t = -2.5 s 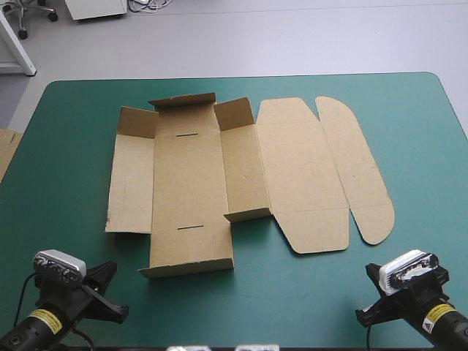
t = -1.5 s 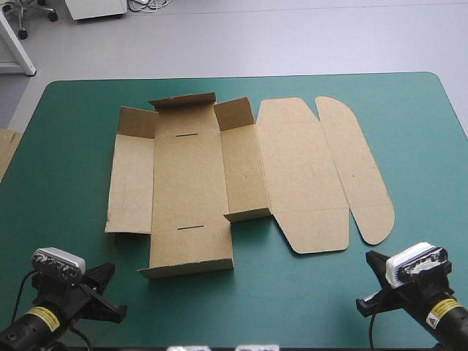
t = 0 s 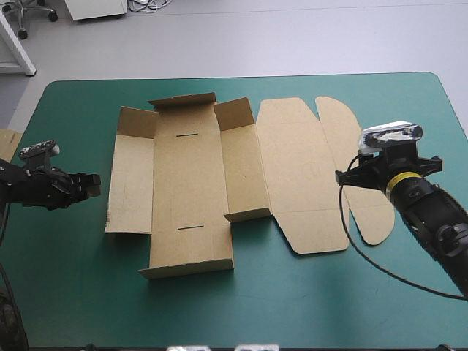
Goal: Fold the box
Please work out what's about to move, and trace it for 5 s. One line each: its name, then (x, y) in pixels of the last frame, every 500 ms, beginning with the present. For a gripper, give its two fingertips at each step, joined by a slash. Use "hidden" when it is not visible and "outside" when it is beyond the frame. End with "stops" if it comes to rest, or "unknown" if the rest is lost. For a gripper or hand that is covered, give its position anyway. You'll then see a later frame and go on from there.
brown cardboard box: (244, 178) (244, 178) (244, 178) (243, 178) (245, 167) (256, 156) (246, 211) (232, 211) (232, 208) (244, 209) (245, 214)
left gripper: (99, 179)/(100, 192) (118, 193)/(114, 204) (134, 204)/(127, 213) (136, 203)/(132, 208) (135, 181)/(132, 184) (151, 145)/(147, 147) (158, 134)/(155, 130) (169, 120)/(168, 116) (191, 116)/(190, 112) (199, 128)/(198, 124) (208, 135)/(208, 131)
right gripper: (361, 157)/(366, 155) (368, 150)/(373, 147) (374, 143)/(379, 141) (374, 143)/(379, 141) (375, 140)/(379, 137) (377, 137)/(382, 134) (381, 124)/(385, 121) (384, 114)/(388, 110) (392, 112)/(397, 109) (431, 107)/(435, 104) (421, 107)/(424, 103)

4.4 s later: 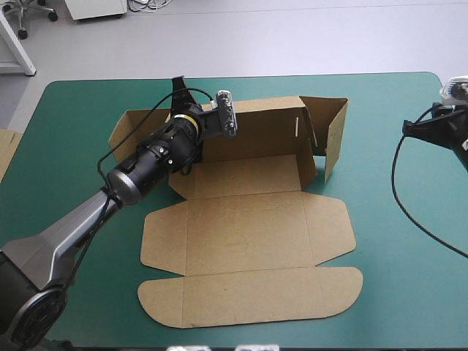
brown cardboard box: (244, 208) (245, 213) (247, 215) (250, 217) stops
left gripper: (197, 127)/(196, 122) (207, 134)/(207, 130) (211, 138)/(211, 133) (215, 141)/(215, 136) (218, 142)/(218, 137) (221, 141)/(221, 137) stops
right gripper: (432, 107)/(437, 104) (425, 106)/(429, 102) (400, 112)/(403, 107) (375, 117)/(376, 113) (360, 128)/(360, 123) (352, 143)/(351, 138) (346, 157)/(345, 152) (343, 172)/(341, 166) (333, 181)/(331, 175) (320, 181)/(318, 176) (308, 179)/(307, 174)

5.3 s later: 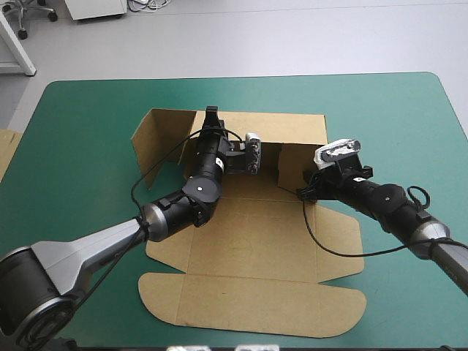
brown cardboard box: (247, 219) (252, 224) (256, 228) (256, 229) (257, 229) (264, 232) (270, 234) (273, 234) (273, 232) stops
left gripper: (221, 140)/(221, 136) (224, 156)/(222, 124) (228, 172)/(225, 120) (204, 175)/(201, 139) (86, 134)/(91, 129) (83, 151)/(87, 146) (80, 168)/(83, 164) (82, 175)/(84, 171) stops
right gripper: (304, 177)/(304, 172) (305, 173)/(316, 168) (307, 170)/(325, 165) (314, 170)/(322, 167) (316, 170)/(323, 167) (321, 170)/(328, 167) (327, 170)/(333, 167) (326, 168)/(332, 165) (321, 166)/(327, 163) (319, 165)/(324, 161) (320, 176)/(326, 173)

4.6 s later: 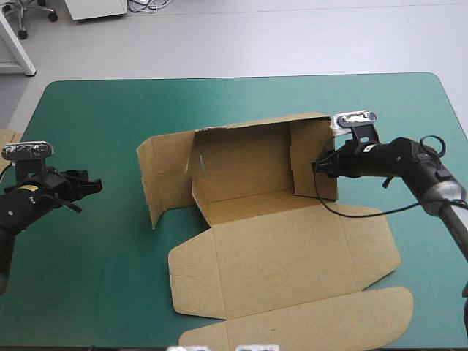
brown cardboard box: (272, 230) (272, 230) (265, 225) (273, 227) (282, 229) (281, 227) (281, 227) (279, 227) (280, 222) (279, 217) (277, 200)
left gripper: (86, 176)/(88, 172) (85, 176)/(87, 171) (86, 175)/(88, 171) (88, 176)/(90, 172) (89, 177)/(91, 172) (89, 176)/(91, 172) (89, 176)/(91, 172) (91, 177)/(93, 172) (92, 177)/(94, 173) (94, 181)/(96, 176) (96, 178)/(95, 172)
right gripper: (321, 166)/(326, 161) (320, 180)/(326, 177) (320, 182)/(329, 180) (324, 175)/(334, 177) (323, 163)/(331, 166) (318, 154)/(325, 154) (309, 161)/(316, 161) (312, 162)/(321, 162) (317, 157)/(324, 156) (317, 152)/(323, 150) (317, 134)/(323, 132)

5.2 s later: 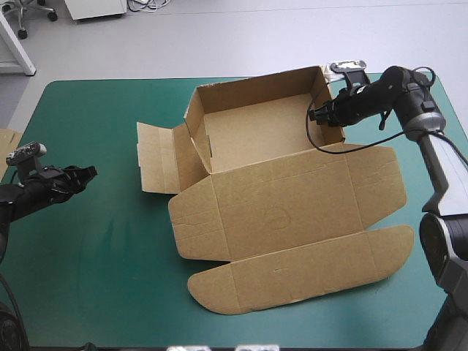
brown cardboard box: (276, 189) (264, 171) (253, 162) (260, 159) (270, 156) (274, 155) (275, 155) (276, 154) (281, 161) (286, 166) (276, 168)
left gripper: (97, 173)/(94, 167) (111, 169)/(110, 164) (128, 166)/(127, 161) (150, 141)/(149, 137) (166, 119)/(165, 114) (175, 108)/(175, 102) (183, 100)/(182, 95) (189, 96)/(187, 91) (195, 103)/(194, 96) (211, 119)/(212, 112) (211, 129)/(212, 122)
right gripper: (318, 121)/(325, 120) (314, 100)/(322, 99) (311, 90)/(318, 89) (312, 90)/(319, 89) (314, 90)/(321, 89) (314, 90)/(322, 89) (315, 90)/(322, 89) (316, 91)/(323, 90) (317, 96)/(324, 95) (318, 98)/(325, 98) (312, 101)/(321, 101)

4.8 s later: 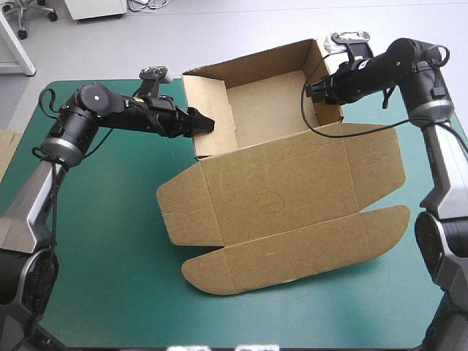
brown cardboard box: (279, 167) (269, 172) (260, 183) (251, 194) (244, 198) (239, 201) (244, 203) (249, 203) (250, 202) (250, 201) (256, 201)
left gripper: (214, 129)/(214, 122) (205, 129)/(207, 123) (200, 139)/(195, 136) (195, 149)/(184, 149) (191, 151)/(183, 151) (189, 153)/(183, 152) (195, 155)/(188, 154) (199, 154)/(192, 153) (200, 153)/(194, 152) (204, 152)/(190, 150) (213, 150)/(192, 148)
right gripper: (313, 99)/(320, 99) (309, 105)/(323, 106) (301, 118)/(314, 118) (293, 132)/(304, 131) (290, 143)/(300, 142) (290, 154)/(299, 153) (295, 154)/(304, 153) (301, 154)/(309, 152) (302, 154)/(310, 153) (301, 153)/(314, 151) (299, 142)/(321, 140)

